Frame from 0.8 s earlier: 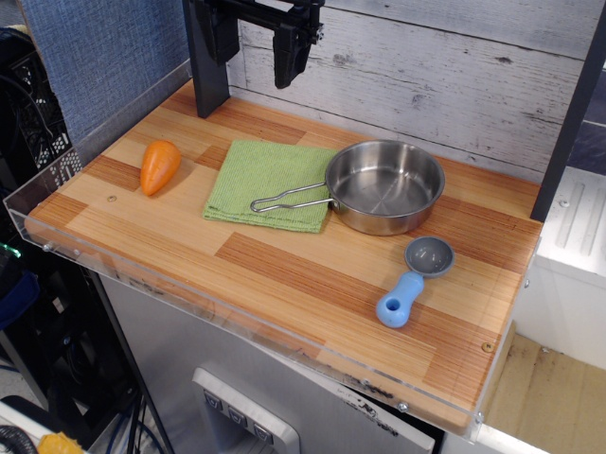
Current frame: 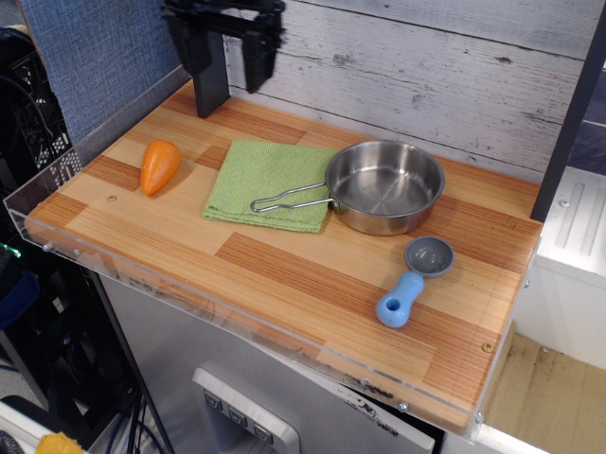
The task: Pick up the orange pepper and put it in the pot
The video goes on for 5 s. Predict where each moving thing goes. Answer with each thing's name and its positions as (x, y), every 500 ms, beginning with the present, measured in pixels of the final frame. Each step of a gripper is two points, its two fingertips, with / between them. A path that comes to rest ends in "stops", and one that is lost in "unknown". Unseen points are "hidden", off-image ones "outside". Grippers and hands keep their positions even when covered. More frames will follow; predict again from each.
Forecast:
orange pepper: (159, 166) (159, 166) (159, 166) (159, 166) (157, 166) (153, 164) (165, 114) (282, 102) (365, 164) (370, 183) (370, 183)
black robot gripper: (195, 74)/(254, 92) (122, 105)/(178, 116) (107, 139)/(163, 151) (116, 171)/(171, 183) (126, 179)/(172, 188) (130, 181)/(169, 188) (145, 131)/(187, 139) (260, 115)/(298, 131) (342, 173)/(375, 195) (333, 168)/(374, 194) (294, 132)/(344, 154)

